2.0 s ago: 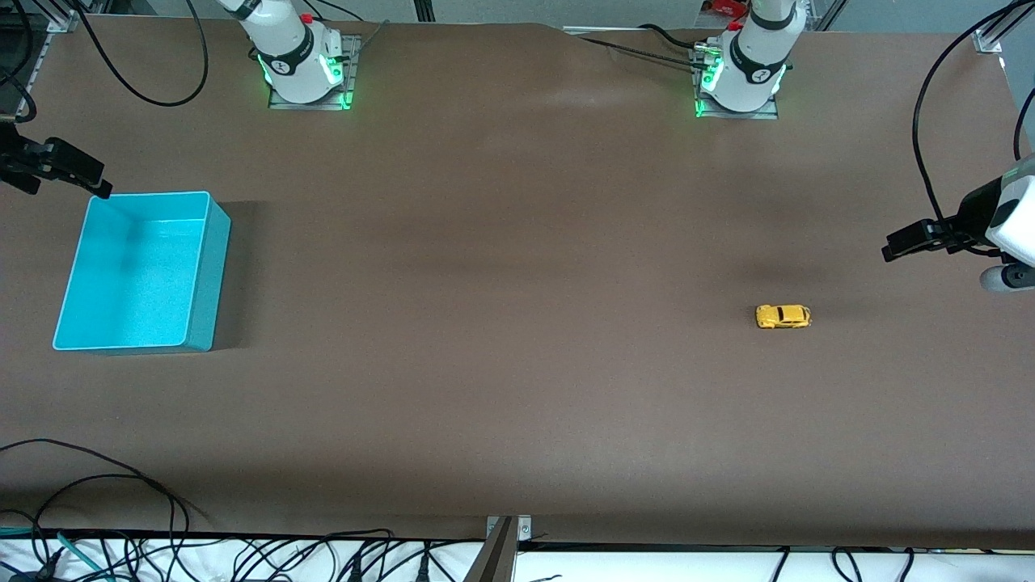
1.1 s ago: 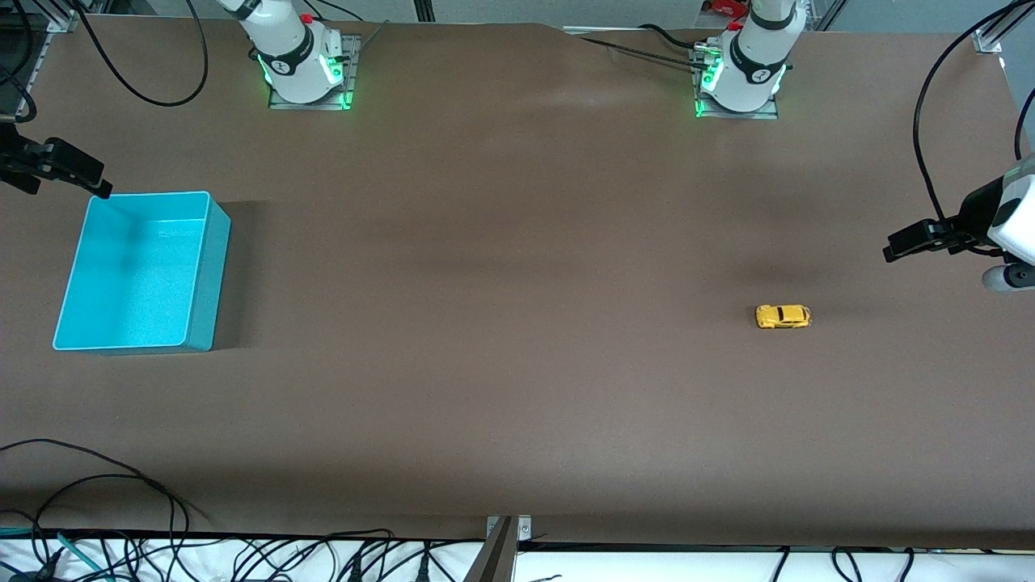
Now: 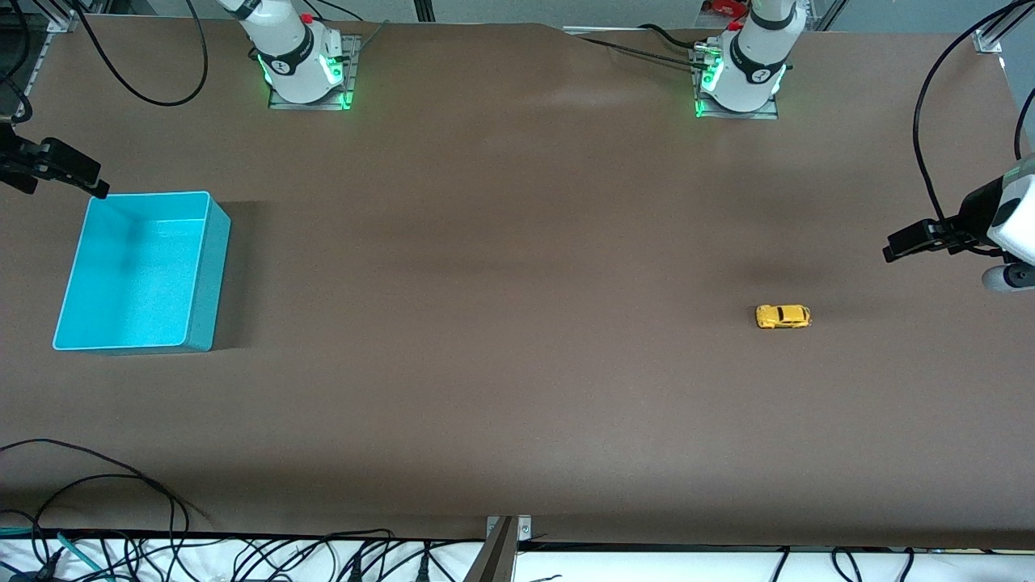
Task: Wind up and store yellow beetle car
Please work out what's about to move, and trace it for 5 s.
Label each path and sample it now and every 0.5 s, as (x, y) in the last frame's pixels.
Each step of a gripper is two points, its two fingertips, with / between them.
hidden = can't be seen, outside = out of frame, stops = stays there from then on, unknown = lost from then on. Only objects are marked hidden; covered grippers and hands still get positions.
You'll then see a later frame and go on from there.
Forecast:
robot's left gripper: (888, 255)/(945, 248) (888, 255)/(945, 248) (888, 255)/(945, 247) (889, 255)/(945, 246) (882, 268)/(922, 235) (861, 287)/(876, 240) (836, 310)/(831, 265) (801, 326)/(795, 284) (792, 332)/(785, 291) (789, 333)/(782, 293) (785, 325)/(782, 306)

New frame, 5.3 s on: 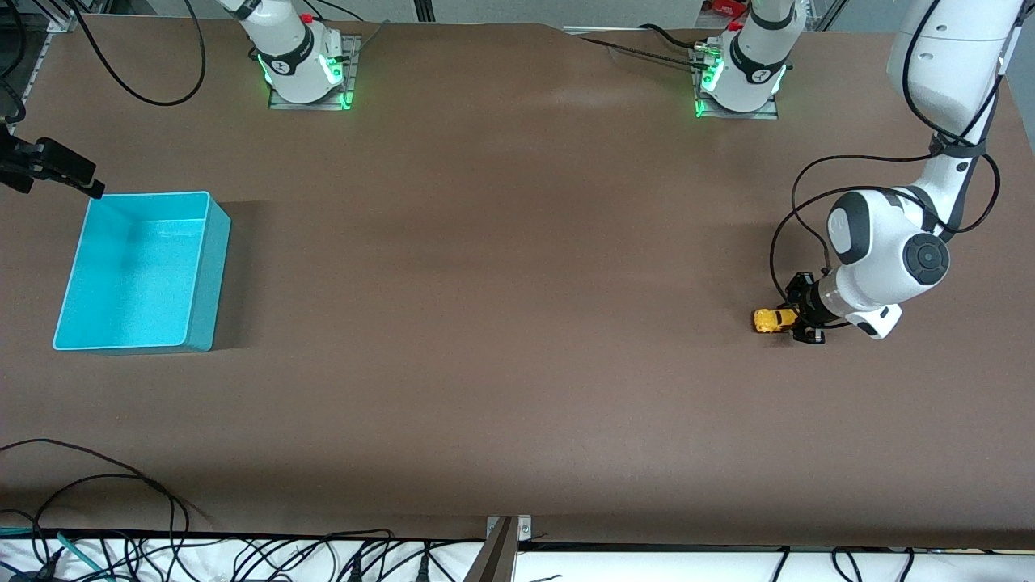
yellow toy beetle car: (778, 320) (756, 317) (735, 315) (756, 315) (792, 314) (811, 314) (817, 314) stops
robot's left gripper: (782, 329)/(779, 310) (730, 319)/(728, 299) (723, 323)/(720, 304) (759, 324)/(757, 305) (798, 324)/(796, 305) (814, 323)/(812, 304) (818, 323)/(817, 304) stops

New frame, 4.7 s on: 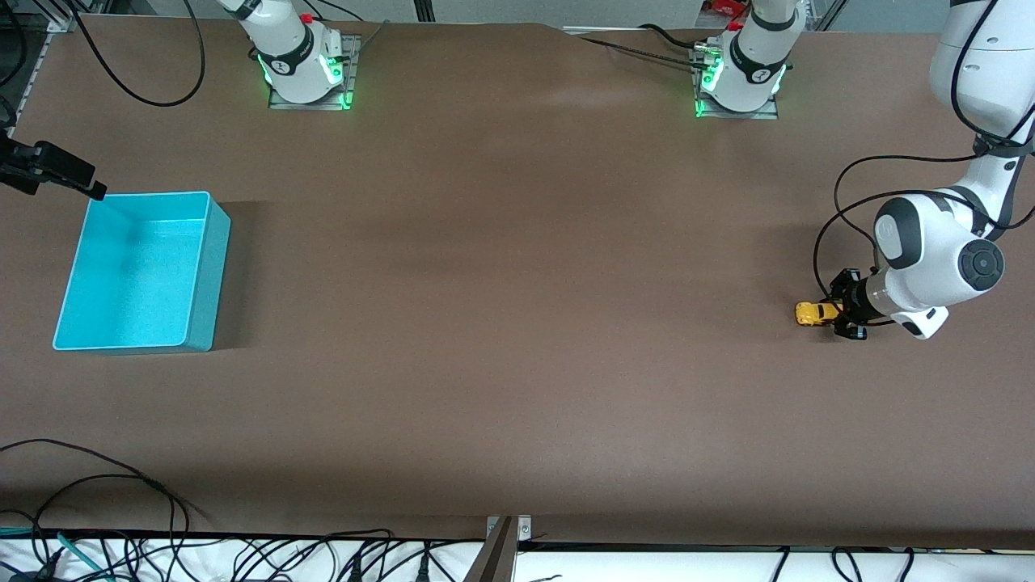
yellow toy beetle car: (821, 314) (815, 314) (667, 324) (519, 333) (305, 353) (173, 401) (136, 427) (129, 432) stops
robot's left gripper: (824, 323)/(823, 304) (824, 324)/(822, 302) (826, 329)/(822, 293) (830, 335)/(828, 300) (830, 348)/(828, 312) (831, 349)/(829, 313) (831, 349)/(829, 313) (831, 353)/(833, 316) (842, 375)/(853, 333) (847, 383)/(871, 346) (844, 387)/(875, 356)
robot's right gripper: (33, 187)/(95, 192) (31, 184)/(93, 189) (33, 181)/(95, 186) (34, 181)/(96, 186) (35, 181)/(97, 186) (37, 183)/(99, 188) (38, 184)/(100, 188) (39, 215)/(95, 225) (45, 269)/(98, 281) (80, 349)/(122, 371) (52, 378)/(81, 409)

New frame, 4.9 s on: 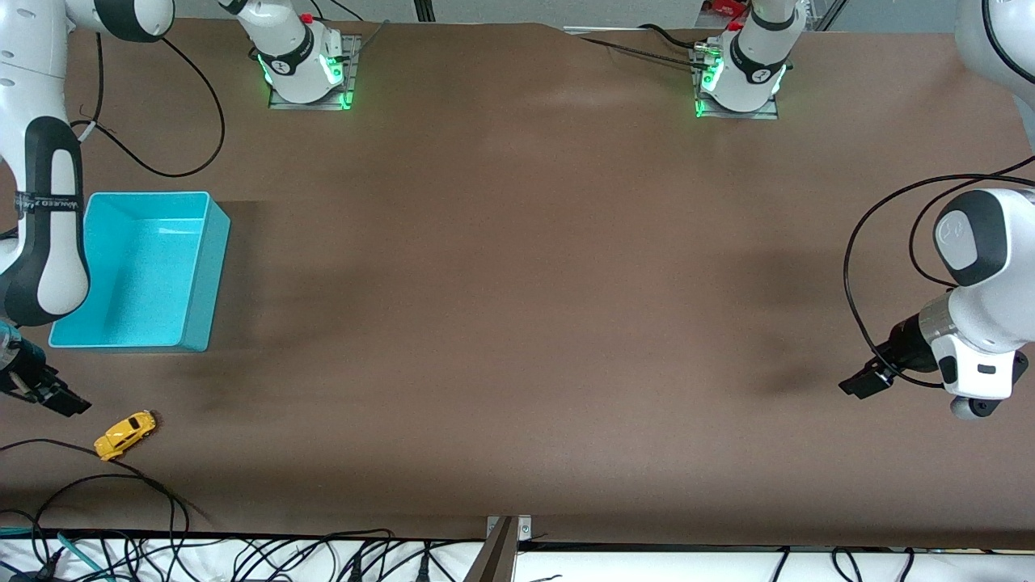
yellow toy beetle car: (125, 435) (125, 435) (125, 435) (125, 435) (122, 437) (116, 440) (107, 438) (85, 407) (108, 330) (133, 265) (159, 253)
robot's left gripper: (843, 387)/(873, 354) (842, 388)/(876, 360) (839, 387)/(875, 361) (838, 387)/(875, 361) (838, 387)/(875, 361) (838, 387)/(875, 361) (839, 387)/(877, 361) (856, 392)/(894, 365) (899, 387)/(945, 362) (894, 346)/(948, 328) (895, 332)/(952, 315)
robot's right gripper: (52, 375)/(83, 406) (88, 391)/(111, 423) (105, 399)/(125, 430) (104, 410)/(123, 441) (115, 416)/(133, 446) (117, 428)/(126, 443) (99, 435)/(108, 451) (74, 400)/(85, 417) (93, 325)/(109, 340) (121, 261)/(138, 272) (147, 251)/(165, 258)

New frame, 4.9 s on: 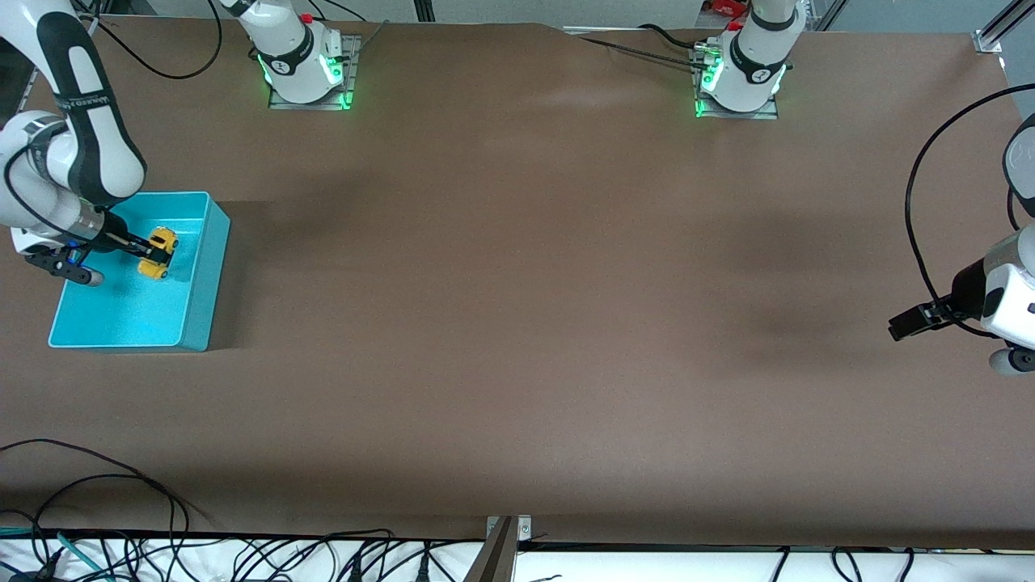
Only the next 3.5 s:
robot's left gripper: (894, 332)/(951, 316) (897, 332)/(954, 315) (900, 335)/(958, 319) (881, 296)/(943, 286) (842, 257)/(903, 252) stops
robot's right gripper: (145, 250)/(163, 258) (144, 247)/(171, 256) (97, 235)/(136, 248) outside/(24, 222) (9, 220)/(69, 230) (45, 209)/(104, 217) (68, 182)/(125, 190) (63, 192)/(122, 201)

